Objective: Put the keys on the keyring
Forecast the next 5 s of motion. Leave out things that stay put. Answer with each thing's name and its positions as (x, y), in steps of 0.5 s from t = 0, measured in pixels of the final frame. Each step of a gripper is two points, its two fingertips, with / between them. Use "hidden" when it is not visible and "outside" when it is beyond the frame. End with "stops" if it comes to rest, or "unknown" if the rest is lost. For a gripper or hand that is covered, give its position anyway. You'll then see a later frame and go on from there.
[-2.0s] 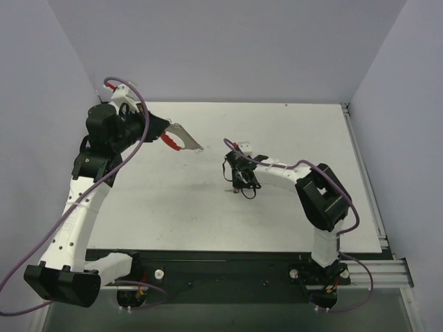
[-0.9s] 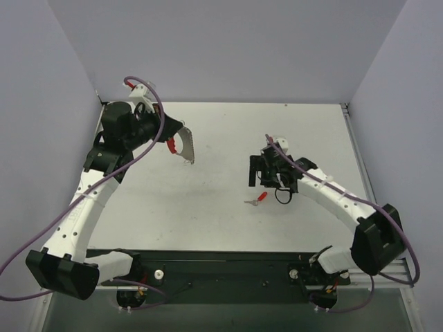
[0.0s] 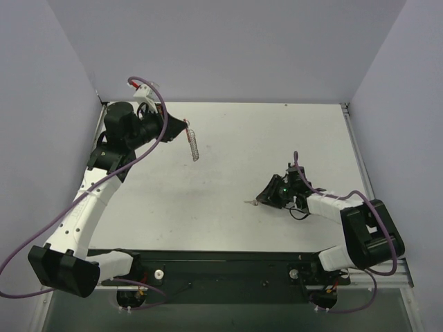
small key with red tag: (256, 201) (254, 201) (253, 197) (257, 191) (256, 196) (254, 197) (255, 199) (254, 201) (252, 201) (250, 199) (248, 197)
robot's right gripper: (257, 199)/(261, 201) (256, 200)/(258, 201) (256, 200)/(256, 200) (259, 190)/(259, 190) (253, 194)/(261, 197) (251, 201)/(262, 202) (253, 197)/(259, 196) (253, 200)/(259, 199) (251, 200)/(254, 200) (249, 200)/(253, 200) (250, 199)/(250, 199)

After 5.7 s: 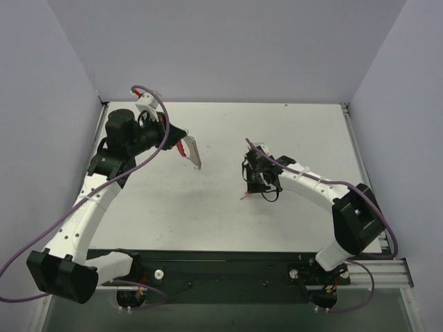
metal keyring holder with red handle: (190, 151) (190, 150) (189, 152) (190, 152) (190, 153) (190, 154) (190, 154) (190, 154) (198, 166) (216, 195) (214, 209)
small key with red tag: (246, 194) (251, 201) (251, 202) (251, 203) hidden (251, 204) (250, 201) (249, 199) (246, 191) (247, 196) (247, 214)
robot's left gripper: (185, 132)/(186, 132) (185, 132)/(186, 133) (185, 134)/(186, 135) (185, 134)/(186, 134) (185, 135)/(186, 135) (185, 135)/(186, 135) (186, 135)/(186, 135) (186, 136)/(186, 136) (192, 143)/(193, 143) (209, 187)/(210, 187) (214, 197)/(214, 197)
robot's right gripper: (249, 192)/(249, 192) (248, 197)/(252, 197) (248, 201)/(258, 199) (251, 207)/(259, 205) (250, 202)/(255, 201) (250, 203)/(254, 201) (252, 202)/(254, 202) (252, 203)/(252, 203) (250, 181)/(250, 181) (253, 194)/(253, 194) (250, 209)/(250, 209)

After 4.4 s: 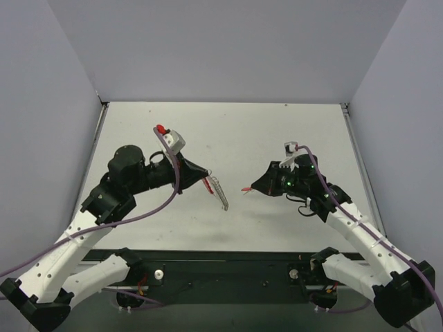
metal keyring holder with red handle: (217, 191) (215, 209) (212, 210) (214, 209) (216, 205) (215, 203) (210, 207) (208, 208) (207, 208) (212, 206) (211, 211)
small key with red tag: (246, 190) (248, 213) (243, 215) (244, 217) (237, 219) (237, 218) (239, 219) (239, 219) (234, 218) (234, 217) (237, 210)
robot's left gripper: (208, 172)/(208, 172) (214, 198)/(214, 199) (215, 194)/(215, 194) (215, 193)/(216, 193) (212, 190)/(213, 190) (211, 191)/(211, 192) (209, 191)/(210, 191) (207, 191)/(208, 192) (206, 191)/(207, 192) (206, 192)/(206, 193) (210, 197)/(211, 198)
robot's right gripper: (252, 185)/(252, 185) (251, 206)/(251, 206) (246, 209)/(246, 209) (245, 214)/(245, 214) (240, 220)/(242, 220) (239, 220)/(242, 220) (242, 222)/(244, 222) (239, 220)/(241, 220) (238, 221)/(238, 221) (239, 218)/(239, 218) (238, 206)/(238, 206)

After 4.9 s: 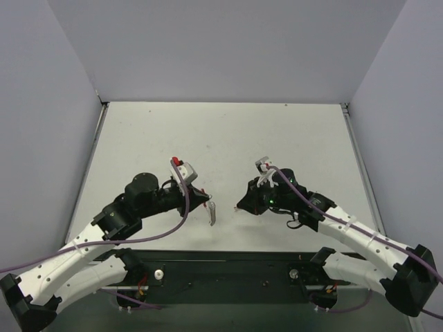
metal keyring holder with red handle: (210, 210) (213, 215) (217, 219) (221, 220) (224, 219) (227, 222) (227, 221) (227, 221) (227, 222) (226, 221) (225, 219)
small key with red tag: (237, 209) (237, 219) (236, 222) (236, 223) (237, 222) (234, 218) stops
robot's left gripper: (209, 197)/(209, 197) (214, 201)/(214, 201) (217, 202)/(217, 203) (221, 209)/(221, 210) (226, 215)/(226, 216) (226, 212)/(226, 212) stops
robot's right gripper: (238, 205)/(238, 205) (238, 212)/(238, 212) (236, 215)/(236, 215) (235, 216)/(235, 216) (236, 214)/(236, 214) (233, 208)/(233, 208) stops

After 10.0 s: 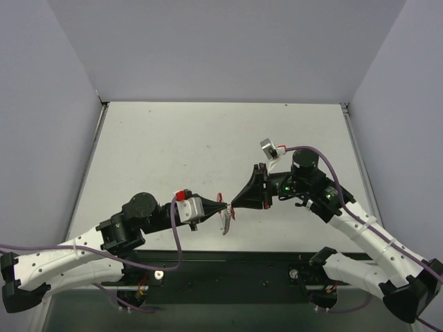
metal keyring holder with red handle: (224, 216) (226, 220) (225, 216) (226, 218) (226, 218) (226, 219) (221, 219) (221, 214) (224, 205) stops
small key with red tag: (233, 214) (233, 214) (232, 216) (233, 217) (233, 212) (232, 202) stops
robot's left gripper: (227, 205)/(228, 206) (227, 207)/(227, 207) (227, 209)/(227, 209) (227, 210)/(227, 211) (227, 211)/(228, 211) (229, 210)/(229, 211) (221, 203)/(221, 204) (221, 198)/(222, 199) (225, 196)/(225, 196) stops
robot's right gripper: (232, 203)/(232, 203) (231, 204)/(231, 204) (231, 206)/(231, 206) (231, 207)/(231, 207) (231, 204)/(231, 204) (231, 198)/(231, 198) (236, 195)/(236, 195) (231, 194)/(231, 194) stops

